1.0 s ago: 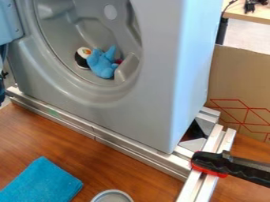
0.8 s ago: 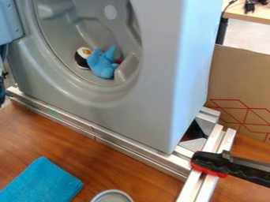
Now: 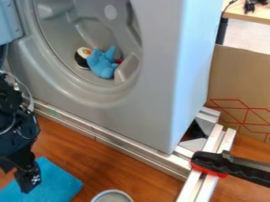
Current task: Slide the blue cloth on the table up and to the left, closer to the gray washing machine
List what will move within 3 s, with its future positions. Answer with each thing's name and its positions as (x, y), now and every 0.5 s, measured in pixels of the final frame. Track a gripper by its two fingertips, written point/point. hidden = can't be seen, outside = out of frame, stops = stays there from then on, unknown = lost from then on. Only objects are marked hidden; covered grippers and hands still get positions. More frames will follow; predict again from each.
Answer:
blue cloth: (40, 189) (40, 189) (40, 189) (33, 179) (24, 161) stops
black robot gripper: (26, 192)/(6, 172) (39, 200)/(20, 183) (43, 200)/(25, 192) (27, 193)/(11, 176) (19, 171)/(4, 156) (8, 155)/(1, 140) (0, 158)/(0, 142)

